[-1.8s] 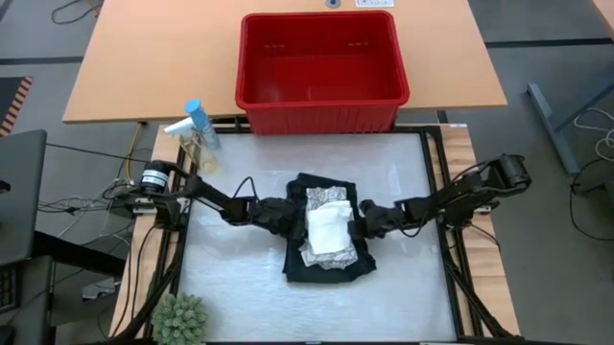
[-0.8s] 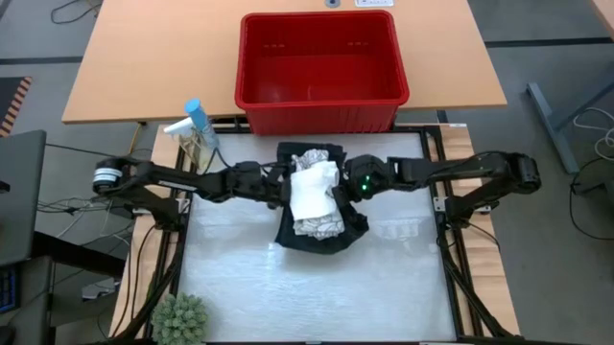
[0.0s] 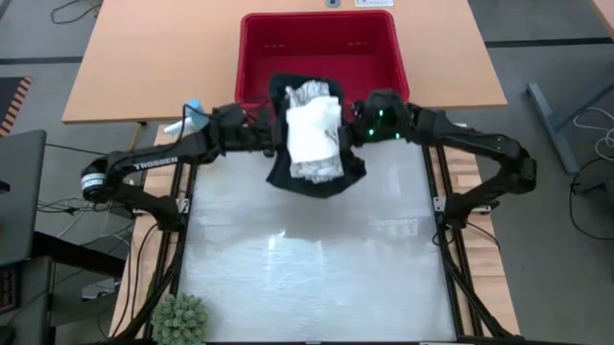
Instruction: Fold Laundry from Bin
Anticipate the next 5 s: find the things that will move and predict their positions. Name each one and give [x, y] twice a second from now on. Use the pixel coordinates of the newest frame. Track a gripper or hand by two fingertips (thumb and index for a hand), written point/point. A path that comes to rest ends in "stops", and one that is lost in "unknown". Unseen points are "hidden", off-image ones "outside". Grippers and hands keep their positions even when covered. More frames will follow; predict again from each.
folded black garment: [313, 137] [305, 103] [302, 68] [320, 41] [323, 62] [318, 72] stops
folded grey patterned garment: [314, 132] [302, 96] [298, 58] [319, 33] [321, 56] [315, 68] [315, 71] stops
folded white cloth: [313, 129] [300, 92] [296, 56] [319, 32] [321, 50] [315, 64] [315, 67] [317, 67] stops
hand on the left: outside outside outside [296, 300]/[282, 292] [304, 266]/[291, 261] [298, 262]/[283, 258] [297, 261]/[276, 259] [287, 266]/[265, 263] [271, 274]/[250, 269] [255, 283]/[235, 276] outside
hand on the right: outside outside outside [360, 300]/[373, 292] [360, 268]/[372, 261] [353, 263]/[370, 257] [355, 258]/[375, 255] [372, 264]/[393, 260] [396, 278]/[417, 271] [421, 293]/[441, 282] outside
robot's left gripper: [305, 141]/[306, 140] [284, 98]/[285, 98] [295, 63]/[295, 62] [318, 35]/[318, 35] [319, 59]/[319, 58] [301, 79]/[302, 78] [298, 81]/[304, 77] [301, 78]/[308, 70] [299, 65]/[305, 55] [293, 40]/[299, 32] outside/[277, 4]
robot's right gripper: [323, 141]/[326, 141] [297, 100]/[300, 100] [300, 72]/[302, 72] [324, 40]/[326, 40] [326, 61]/[328, 62] [325, 76]/[328, 77] [328, 72]/[335, 77] [339, 54]/[346, 60] [343, 42]/[349, 47] [344, 30]/[348, 33] [384, 15]/[383, 5]

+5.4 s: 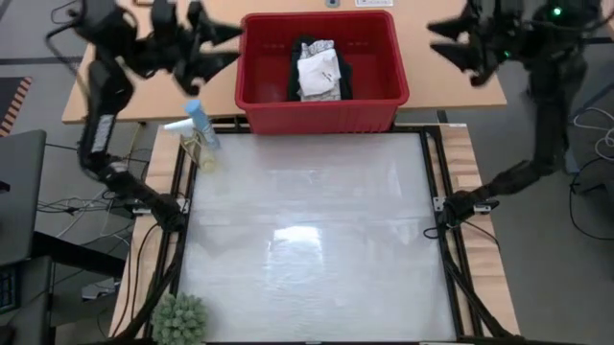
robot's left gripper: [243, 27]/[240, 47] [208, 97]/[206, 123] [187, 123]/[187, 143] [217, 151]/[218, 166] [233, 167]/[234, 181] [240, 179]/[241, 191] [243, 188]/[244, 200] [243, 191]/[245, 203] stops
robot's right gripper: [429, 40]/[425, 23] [387, 123]/[380, 108] [425, 146]/[418, 128] [430, 170]/[423, 155] [421, 188]/[412, 173] [407, 198]/[398, 183] [392, 205]/[387, 191] [383, 211]/[381, 198] stops

